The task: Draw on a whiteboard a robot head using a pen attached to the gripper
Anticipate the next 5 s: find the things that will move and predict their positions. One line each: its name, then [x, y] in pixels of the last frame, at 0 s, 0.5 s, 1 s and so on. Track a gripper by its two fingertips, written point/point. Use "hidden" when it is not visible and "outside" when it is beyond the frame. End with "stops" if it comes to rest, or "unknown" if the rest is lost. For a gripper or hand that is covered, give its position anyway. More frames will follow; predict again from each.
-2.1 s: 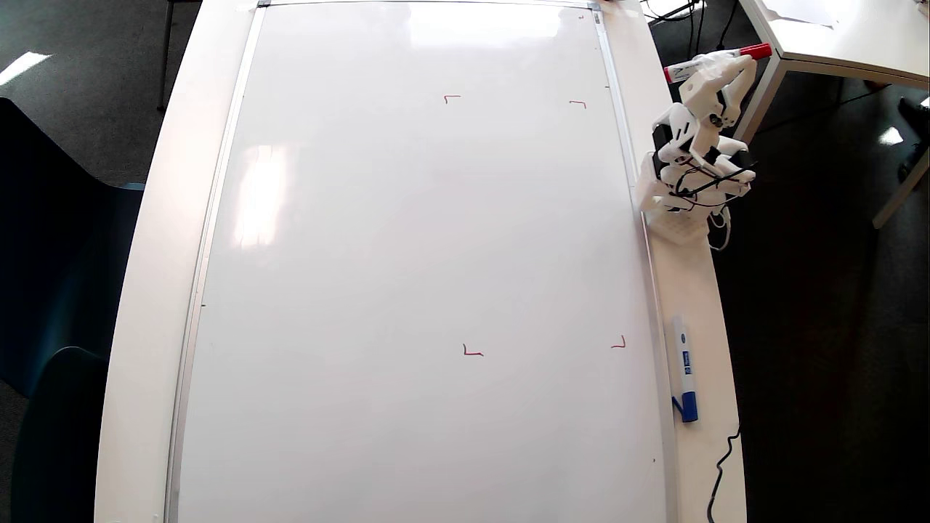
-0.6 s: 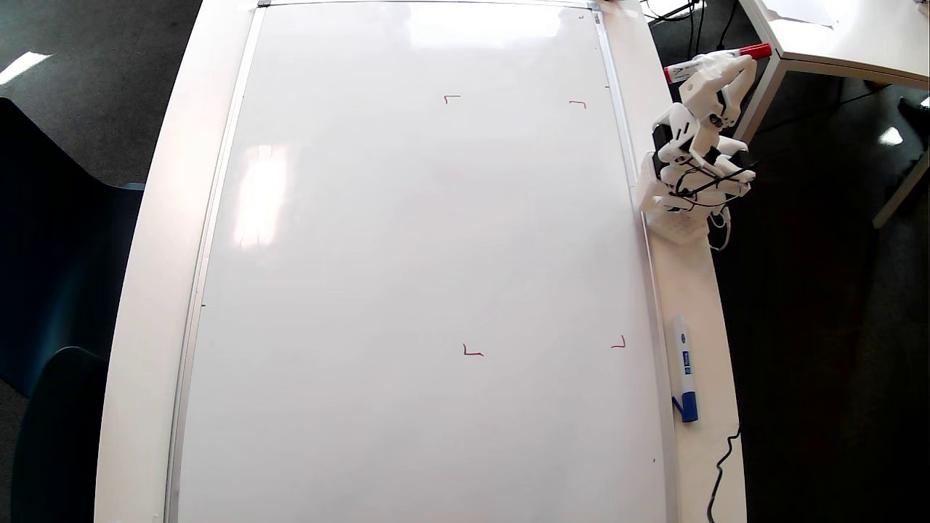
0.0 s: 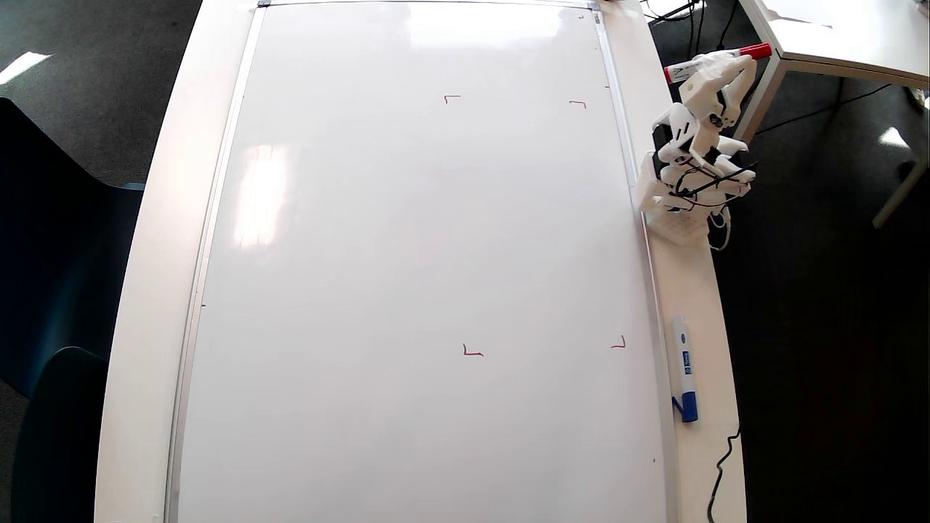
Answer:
red whiteboard marker: [716, 62] [715, 62] [713, 62] [712, 62] [712, 62] [712, 62] [713, 54] hidden hidden hidden [481, 153]
gripper: [753, 56]/[753, 56] [753, 56]/[753, 56] [753, 56]/[753, 56] [753, 56]/[753, 56] [753, 56]/[753, 56] [753, 56]/[753, 56] [752, 43]/[752, 43] outside outside [493, 19]/[493, 19] [455, 188]/[455, 187]

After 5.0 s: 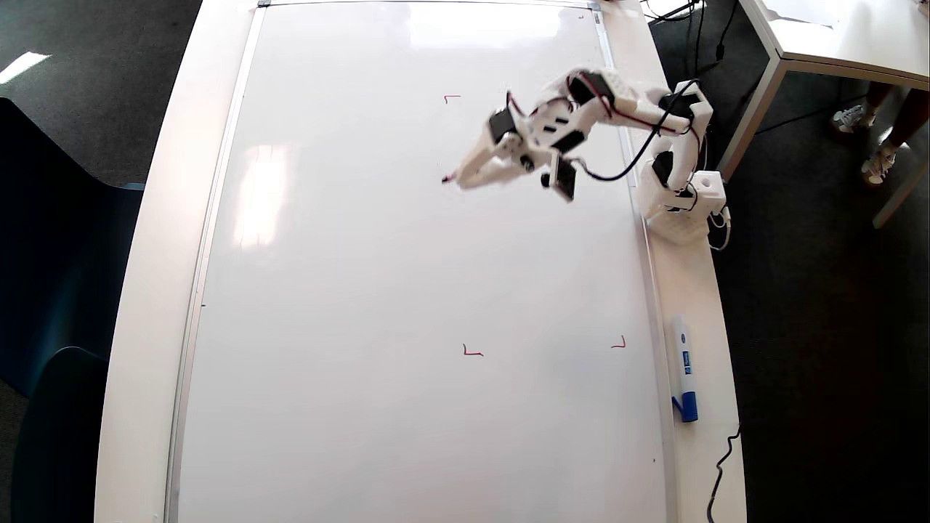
red whiteboard marker: [481, 153] [478, 256] [477, 276] [477, 282] [482, 285] [498, 282] [521, 275] [547, 268] [569, 261] [578, 257] [572, 247]
gripper: [455, 188]/[455, 187] [471, 294]/[471, 293] [473, 313]/[473, 312] [471, 319]/[471, 319] [479, 322]/[479, 322] [502, 315]/[502, 315] [525, 308]/[525, 308] [550, 298]/[550, 298] [572, 291]/[571, 291] [582, 287]/[582, 286] [577, 278]/[577, 278]

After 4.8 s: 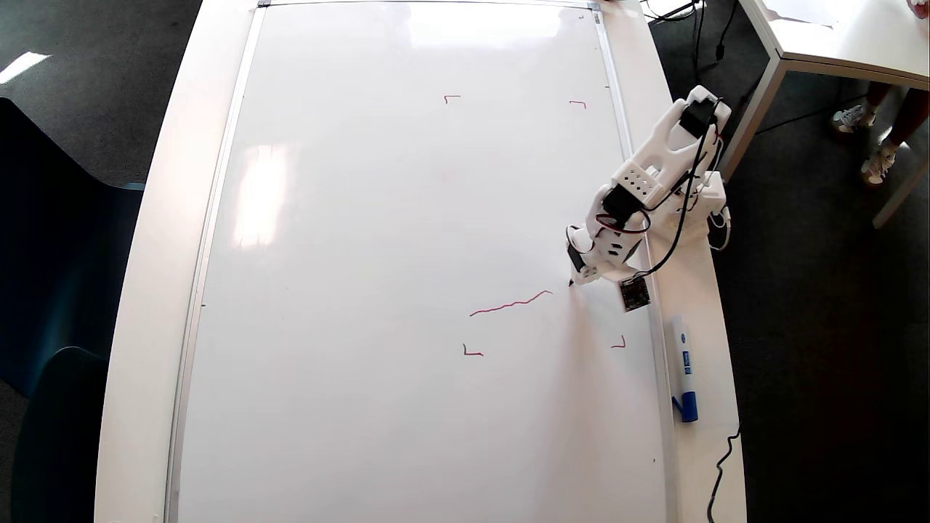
red whiteboard marker: [578, 257] [563, 232] [554, 206] [549, 170] [552, 140] [554, 127] [543, 121] [516, 120] [481, 121] [473, 133] [464, 145]
gripper: [582, 286]/[582, 286] [566, 263]/[566, 263] [563, 238]/[562, 238] [558, 204]/[558, 204] [560, 172]/[560, 172] [561, 157]/[561, 157] [555, 156]/[555, 156] [515, 150]/[515, 150] [482, 153]/[482, 153] [467, 153]/[467, 153] [462, 171]/[462, 171]

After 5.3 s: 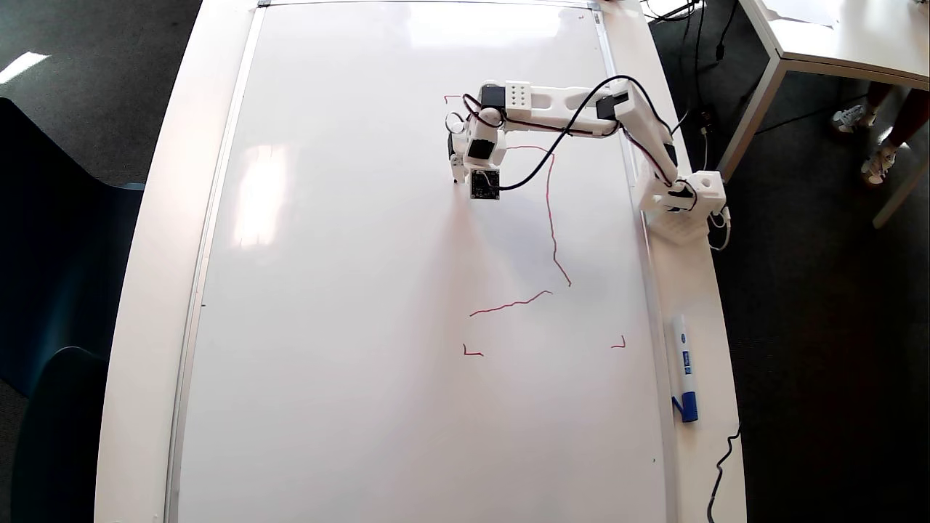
red whiteboard marker: [459, 153] [461, 182] [466, 209] [475, 244] [487, 271] [493, 281] [495, 256] [504, 215] [509, 218] [505, 237] [502, 246]
gripper: [461, 187]/[461, 187] [464, 216]/[464, 216] [470, 243]/[470, 243] [478, 280]/[478, 279] [485, 308]/[485, 308] [490, 317]/[490, 317] [484, 302]/[484, 302] [492, 245]/[492, 245] [506, 256]/[506, 256] [502, 270]/[502, 269] [500, 280]/[500, 280]

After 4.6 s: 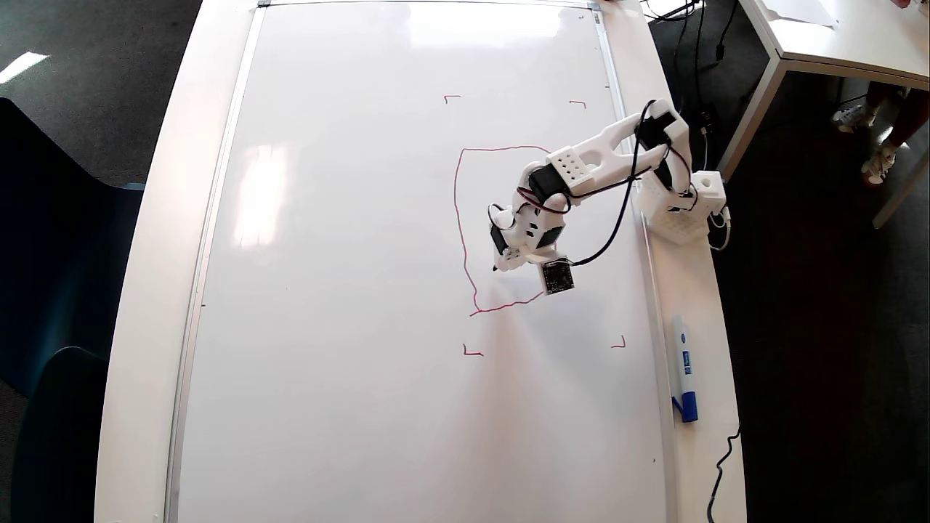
red whiteboard marker: [504, 240] [501, 247] [493, 238] [498, 221] [513, 234] [514, 245] [509, 237] [509, 198] [510, 167] [509, 172] [503, 169]
gripper: [502, 273]/[502, 273] [500, 280]/[500, 280] [489, 272]/[489, 272] [502, 254]/[502, 254] [518, 262]/[518, 262] [514, 278]/[514, 278] [503, 283]/[503, 283] [501, 219]/[501, 219] [513, 199]/[513, 199] [510, 203]/[510, 203] [507, 208]/[507, 208]

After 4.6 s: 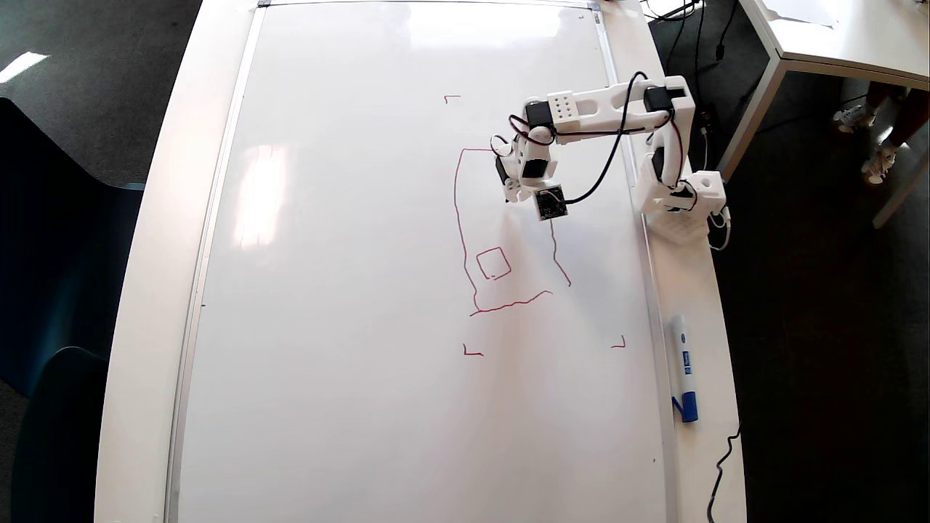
red whiteboard marker: [509, 173] [501, 168] [494, 164] [491, 160] [504, 163] [513, 174] [509, 170] [533, 182] [539, 195] [536, 205] [524, 205]
gripper: [510, 204]/[510, 204] [506, 208]/[506, 208] [491, 208]/[491, 208] [488, 190]/[488, 190] [510, 186]/[510, 186] [518, 206]/[518, 206] [510, 204]/[510, 204] [537, 214]/[537, 214] [544, 231]/[544, 231] [540, 237]/[539, 236] [522, 241]/[522, 241]

